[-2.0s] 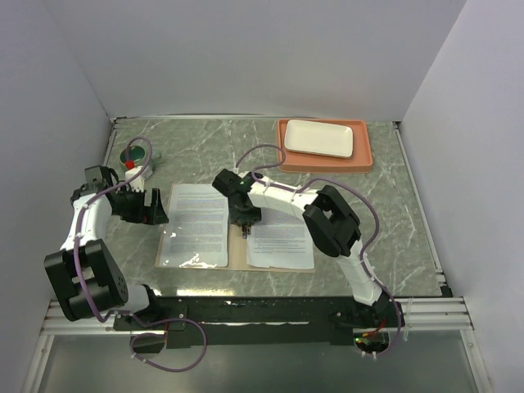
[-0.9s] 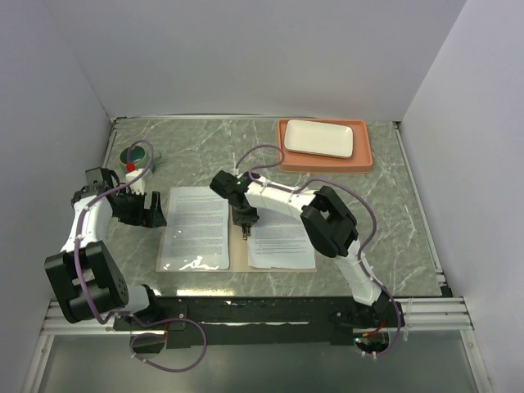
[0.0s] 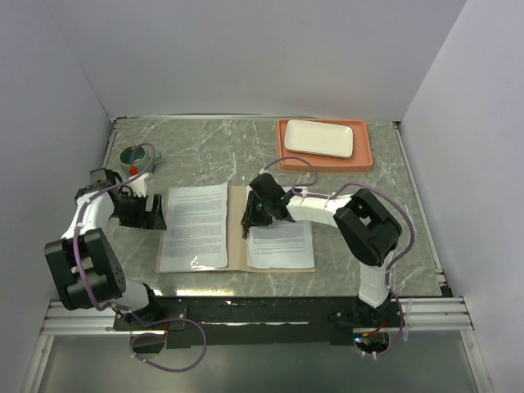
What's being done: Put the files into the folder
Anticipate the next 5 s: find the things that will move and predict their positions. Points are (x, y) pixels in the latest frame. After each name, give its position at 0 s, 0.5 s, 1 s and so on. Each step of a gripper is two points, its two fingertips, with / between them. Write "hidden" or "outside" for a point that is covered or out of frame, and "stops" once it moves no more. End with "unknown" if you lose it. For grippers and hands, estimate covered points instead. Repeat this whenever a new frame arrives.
robot's left gripper: (144, 225)/(166, 227) (149, 223)/(169, 224) (150, 224)/(170, 224) (151, 225)/(170, 225) (153, 224)/(172, 224) (155, 224)/(173, 224) (154, 224)/(172, 225) (150, 223)/(169, 225) (150, 222)/(168, 223) (166, 221)/(183, 223) (169, 224)/(184, 228)
robot's right gripper: (243, 224)/(250, 225) (242, 221)/(247, 223) (245, 224)/(245, 224) (234, 223)/(246, 225) (234, 227)/(248, 227) (235, 227)/(243, 226) (237, 227)/(244, 228) (235, 227)/(240, 227) (233, 226)/(238, 227) (245, 226)/(257, 226) (251, 227)/(261, 226)

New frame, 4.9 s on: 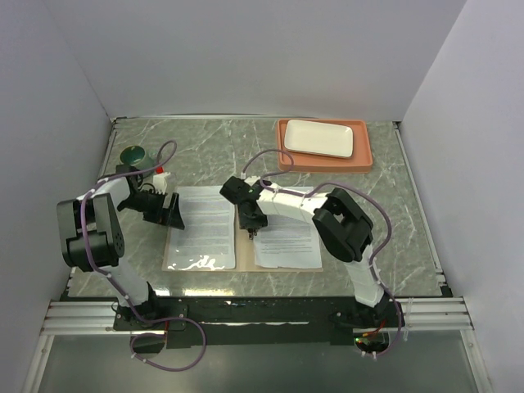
tan folder with metal clip: (242, 228) (245, 229) (246, 229) (245, 227) (241, 224) (238, 223) (236, 222) stops
stack of printed sheets: (287, 227) (288, 227) (290, 227) (288, 226) (284, 224) (281, 223) (279, 222) stops
robot's left gripper: (169, 223)/(184, 227) (169, 225)/(184, 230) (158, 225)/(175, 229) (160, 225)/(176, 227) (166, 223)/(182, 224) (167, 223)/(183, 224) (163, 216)/(181, 220) (186, 221)/(201, 237) (195, 238)/(203, 266) (202, 242)/(207, 270) (208, 240)/(214, 266)

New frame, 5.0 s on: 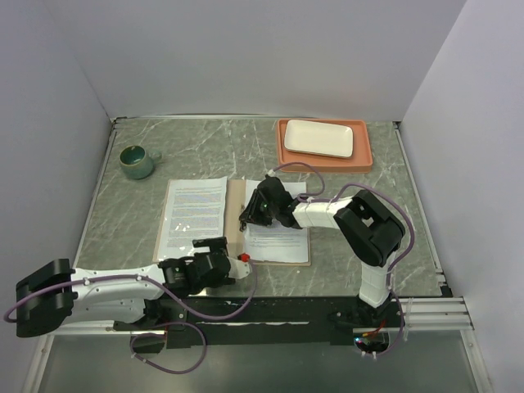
tan folder with metal clip: (233, 221) (233, 221) (232, 222) (236, 220) (239, 218) (238, 217) (237, 216) (232, 215) (233, 213) (237, 210) (242, 210)
robot's left gripper: (209, 240)/(215, 266) (213, 244)/(216, 259) (210, 259)/(210, 259) (215, 256)/(215, 257) (216, 253)/(216, 253) (215, 251)/(215, 251) (215, 249)/(215, 249) (209, 247)/(209, 247) (212, 245)/(212, 245) (218, 242)/(218, 242) (221, 239)/(221, 239)
robot's right gripper: (244, 223)/(249, 225) (244, 223)/(249, 225) (247, 224)/(247, 224) (257, 229)/(259, 230) (268, 234)/(271, 234) (244, 196)/(254, 195) (239, 209)/(248, 206) (204, 176)/(219, 168) (218, 190)/(242, 178) (204, 183)/(226, 167) (189, 166)/(211, 151)

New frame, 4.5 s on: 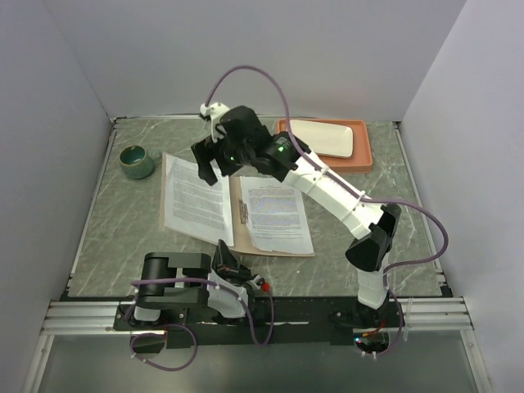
tan folder with metal clip: (237, 210) (243, 210) (248, 210) (249, 211) (251, 212) (247, 213) stops
stack of printed sheets: (277, 215) (273, 216) (270, 217) (263, 222) (261, 222) (253, 221) hidden hidden hidden hidden hidden
robot's left gripper: (218, 242)/(218, 242) (221, 238)/(221, 238) (226, 235)/(226, 235) (221, 237)/(221, 237) (227, 237)/(224, 237) (228, 235)/(201, 239) (258, 235)/(231, 252) (262, 192)/(248, 222) (186, 112)/(213, 134) (161, 140)/(187, 139) (158, 199)/(182, 199)
robot's right gripper: (200, 175)/(222, 158) (189, 169)/(210, 154) (199, 164)/(223, 150) (202, 165)/(226, 151) (239, 207)/(258, 196) (255, 218)/(274, 211) (253, 211)/(272, 205) (265, 221)/(281, 218) (264, 217)/(289, 215) (271, 216)/(296, 214) (278, 227)/(304, 224)

